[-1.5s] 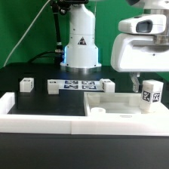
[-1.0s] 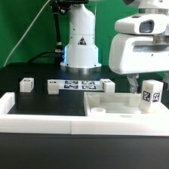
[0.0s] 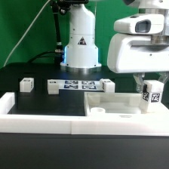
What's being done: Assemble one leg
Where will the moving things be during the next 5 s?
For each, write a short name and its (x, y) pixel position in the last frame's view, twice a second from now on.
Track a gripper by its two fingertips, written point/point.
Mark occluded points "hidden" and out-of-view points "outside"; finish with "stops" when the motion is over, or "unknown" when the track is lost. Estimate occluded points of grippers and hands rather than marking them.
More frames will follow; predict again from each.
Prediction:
gripper: (144, 92)/(156, 91) (145, 92)/(159, 93) (151, 92)/(163, 94) (150, 91)/(165, 95) (143, 90)/outside (141, 93)/outside (139, 95)/(165, 94) (146, 95)/(158, 94) (146, 95)/(159, 95) (148, 95)/(161, 97) (149, 94)/(159, 97)

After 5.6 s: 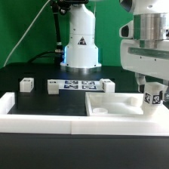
gripper: (145, 93)/(162, 99) (141, 93)/outside (138, 94)/outside (139, 94)/(167, 93) (146, 94)/(159, 94) (145, 94)/(159, 95) (147, 94)/(160, 96) (148, 94)/(158, 96) (141, 93)/(166, 97) (138, 93)/outside (142, 94)/outside

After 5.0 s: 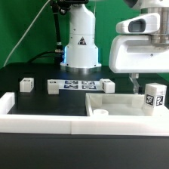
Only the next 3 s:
white table leg with tags: (154, 101) (154, 101) (155, 101) (155, 101) (152, 100) (150, 100) (147, 100)
white square tabletop: (127, 108) (127, 108) (127, 108) (126, 108) (125, 108) (124, 107) (122, 107)
gripper: (142, 94)/outside (144, 95)/(167, 93) (150, 94)/(162, 94) (148, 94)/(162, 94) (145, 94)/(160, 95) (139, 92)/(152, 95) (132, 91)/(161, 97)

